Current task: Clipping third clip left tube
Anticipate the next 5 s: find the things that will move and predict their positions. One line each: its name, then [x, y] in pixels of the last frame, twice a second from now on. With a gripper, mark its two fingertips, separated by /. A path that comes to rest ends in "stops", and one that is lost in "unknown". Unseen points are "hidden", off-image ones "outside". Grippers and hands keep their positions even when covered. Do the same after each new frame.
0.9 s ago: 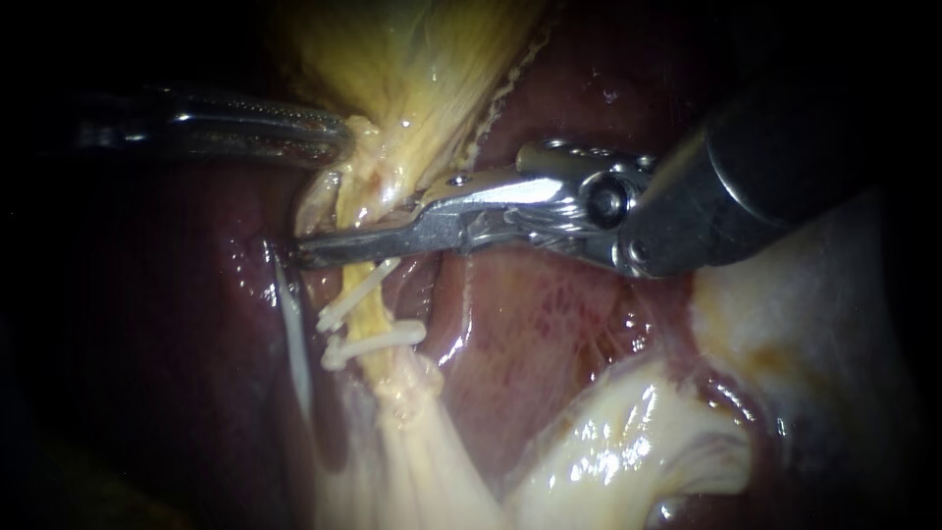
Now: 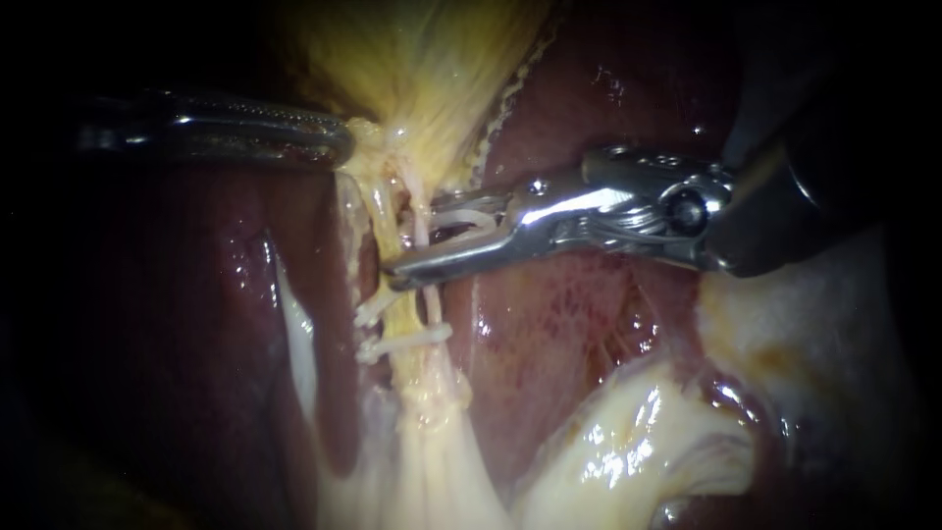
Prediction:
white surgical clip: [445, 240] [462, 229] [479, 217] [465, 236] [454, 238] [440, 236] [420, 240] [393, 245] [378, 235] [368, 226] [362, 221]
right gripper: [386, 275]/[411, 205] [400, 264]/[423, 195] [415, 253]/[435, 185] [403, 274]/[425, 199] [394, 269]/[413, 200] [381, 266]/[397, 200] [365, 274]/[380, 205] [337, 276]/[353, 212] [323, 263]/[333, 208] [312, 246]/[319, 213] [305, 236]/[311, 218]

